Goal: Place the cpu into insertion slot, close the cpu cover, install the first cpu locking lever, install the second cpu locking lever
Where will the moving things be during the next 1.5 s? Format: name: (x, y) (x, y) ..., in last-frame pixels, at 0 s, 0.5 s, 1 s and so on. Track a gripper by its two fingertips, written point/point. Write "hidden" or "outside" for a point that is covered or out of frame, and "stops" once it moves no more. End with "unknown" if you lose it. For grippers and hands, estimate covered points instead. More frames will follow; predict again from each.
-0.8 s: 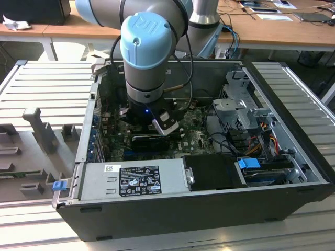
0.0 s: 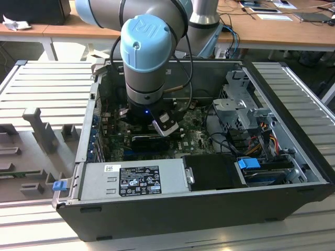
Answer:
gripper: (145, 128)/(144, 128) (143, 127)/(143, 127) (143, 124)/(143, 124) (143, 121)/(143, 121)

